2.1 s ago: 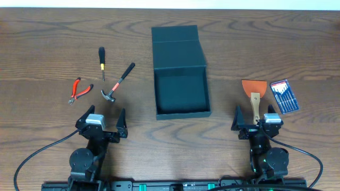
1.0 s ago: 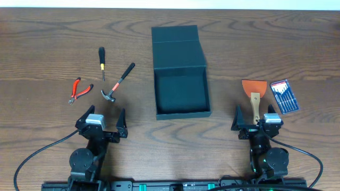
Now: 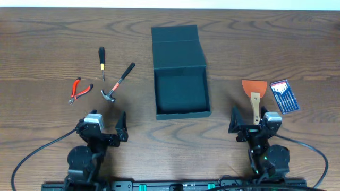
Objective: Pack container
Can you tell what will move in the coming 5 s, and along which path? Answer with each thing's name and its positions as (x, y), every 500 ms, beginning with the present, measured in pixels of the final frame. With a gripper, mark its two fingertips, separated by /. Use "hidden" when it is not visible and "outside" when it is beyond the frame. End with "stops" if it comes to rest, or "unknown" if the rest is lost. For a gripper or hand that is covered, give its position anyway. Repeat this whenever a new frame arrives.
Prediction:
robot's left gripper: (97, 111)/(124, 113) (93, 114)/(121, 114) (95, 115)/(123, 115) (95, 117)/(123, 117) (94, 117)/(122, 117) (94, 117)/(122, 116) (94, 117)/(122, 116) (94, 120)/(122, 118) stops
robot's right gripper: (234, 108)/(259, 108) (257, 117)/(289, 123) (257, 102)/(288, 108) (249, 94)/(275, 96) (243, 103)/(268, 104) (244, 107)/(269, 109) (242, 110)/(265, 112) (242, 107)/(265, 109) (245, 107)/(262, 109) (249, 107)/(259, 108) (253, 108)/(256, 108)

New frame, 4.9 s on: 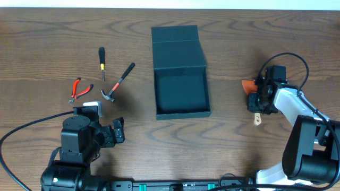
orange scraper with wooden handle: (256, 98) (257, 98) (257, 97) (240, 78) (222, 59) (204, 57) (185, 78) (179, 86) (180, 93) (180, 98) (180, 99)
robot's right gripper: (253, 108)/(257, 108) (254, 108)/(255, 108) (254, 108)/(256, 108) (254, 100)/(255, 100) (244, 74)/(245, 74) (196, 70)/(197, 69) (192, 86)/(192, 85) (187, 91)/(187, 90) (189, 98)/(189, 97) (187, 105)/(191, 95) (181, 82)/(195, 63)

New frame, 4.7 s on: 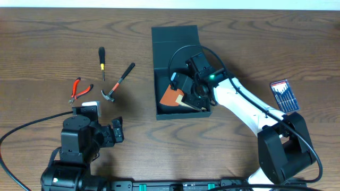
robot's left gripper: (92, 121)/(120, 119) (91, 121)/(120, 118) (91, 118)/(119, 116) (91, 118)/(119, 116) (89, 118)/(118, 115) (89, 118)/(118, 115) stops
robot's right gripper: (185, 103)/(190, 91) (223, 56)/(249, 42) (291, 74)/(322, 75) (277, 86)/(301, 86) (274, 91)/(297, 90) (275, 90)/(298, 89) (271, 96)/(293, 95) (271, 100)/(293, 98) (272, 100)/(294, 99) (274, 102)/(296, 100) (277, 101)/(292, 100)

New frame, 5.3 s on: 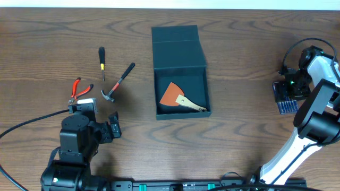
blue precision screwdriver set: (286, 97) (287, 95) (289, 92) (279, 68) (208, 61) (184, 82) (180, 92) (180, 93) (181, 93) stops
robot's left gripper: (87, 116)/(116, 113) (87, 116)/(116, 113) (87, 116)/(116, 113) (87, 116)/(116, 113) (87, 116)/(116, 113) (87, 116)/(116, 113) (87, 116)/(116, 113) (87, 116)/(116, 113) (87, 117)/(116, 114) (88, 117)/(116, 113) (78, 95)/(109, 86)
robot's right gripper: (277, 101)/(292, 100) (278, 101)/(292, 100) (279, 98)/(293, 97) (278, 74)/(294, 71) (202, 67)/(211, 52) (181, 90)/(185, 76) (179, 100)/(183, 88) (179, 101)/(183, 88) (178, 104)/(184, 86) (179, 86)/(189, 62) (277, 36)/(312, 28)

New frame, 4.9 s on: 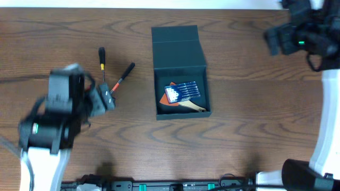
robot's left gripper: (76, 100)/(107, 91) (94, 94)/(121, 89) (98, 93)/(122, 87) (97, 99)/(120, 93) (98, 101)/(121, 94) (97, 100)/(119, 92) (97, 103)/(120, 95) (97, 103)/(118, 95) (100, 101)/(114, 96) (103, 99)/(111, 97) (106, 99)/(110, 97)
robot's right gripper: (267, 35)/(301, 24) (286, 42)/(316, 43) (281, 45)/(309, 47) stops

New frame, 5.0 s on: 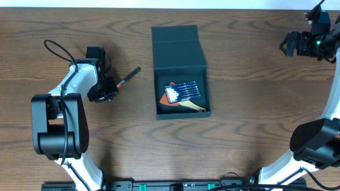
small claw hammer: (121, 84) (121, 84) (121, 85) (120, 79) (140, 71) (176, 73) (183, 79) (180, 82) (176, 84) stops
robot's left gripper: (106, 99)/(110, 97) (107, 98)/(109, 97) (107, 98)/(109, 98) (102, 92)/(104, 92) (112, 83)/(115, 83) (157, 75)/(159, 76) (160, 83)/(162, 84) (160, 84)/(162, 85) (155, 84)/(166, 87) (154, 83)/(166, 87) (119, 61)/(148, 65)

